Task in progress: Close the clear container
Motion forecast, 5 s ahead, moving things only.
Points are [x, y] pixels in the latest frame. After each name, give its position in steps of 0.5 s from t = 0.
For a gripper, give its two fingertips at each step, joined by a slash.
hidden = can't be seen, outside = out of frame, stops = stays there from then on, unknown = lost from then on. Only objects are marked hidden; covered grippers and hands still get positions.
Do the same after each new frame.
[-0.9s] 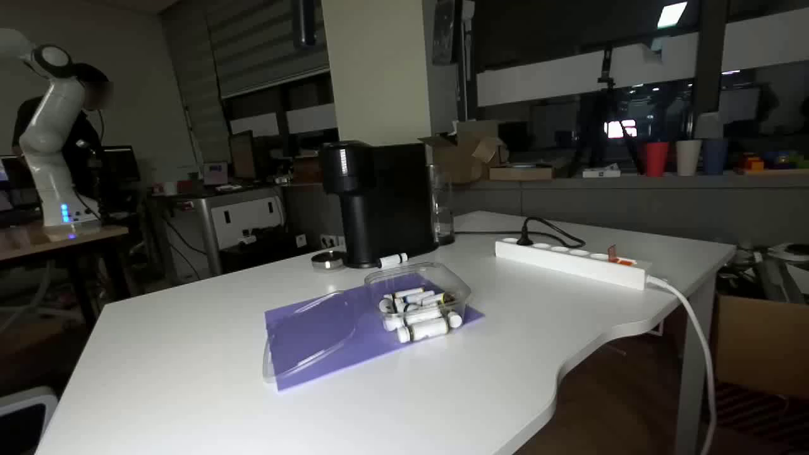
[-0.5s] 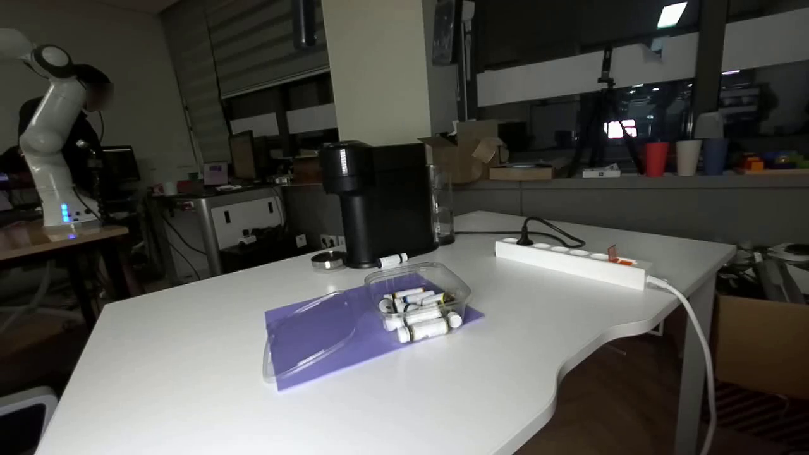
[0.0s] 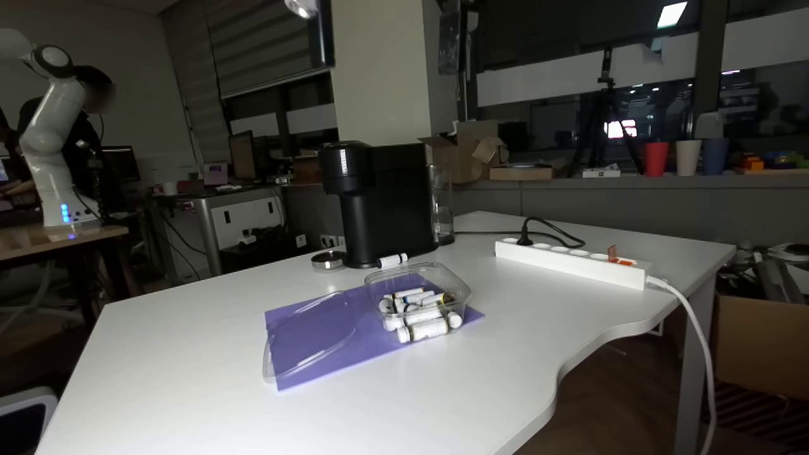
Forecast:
white glue stick: [426, 330] [426, 330] [426, 330] [426, 330] [426, 330] [426, 330] [418, 332] [414, 333] stops
gripper: [444, 72]/[330, 66] [449, 169]/[403, 203] [440, 228]/[427, 272] [436, 239]/[422, 282] [435, 242]/[425, 286] [415, 294]/[429, 345] [378, 310]/[406, 356] [358, 291]/[392, 333] [337, 306]/[373, 351] [308, 317]/[340, 368] [276, 315]/[310, 366]

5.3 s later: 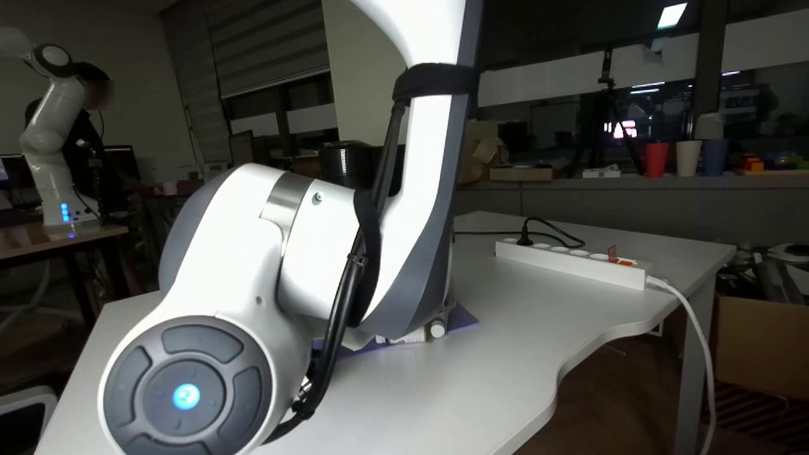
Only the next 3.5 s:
clear plastic container with hinged lid: [356, 312] [356, 311] [357, 307] [370, 297] [389, 286] [399, 283] [402, 290] [404, 296]
gripper: [267, 312]/[302, 361] [259, 295]/[296, 341] [268, 274]/[303, 319] [260, 236]/[293, 282] [301, 179]/[329, 227] [423, 144]/[443, 186] [473, 137]/[482, 172] [463, 143]/[449, 167]

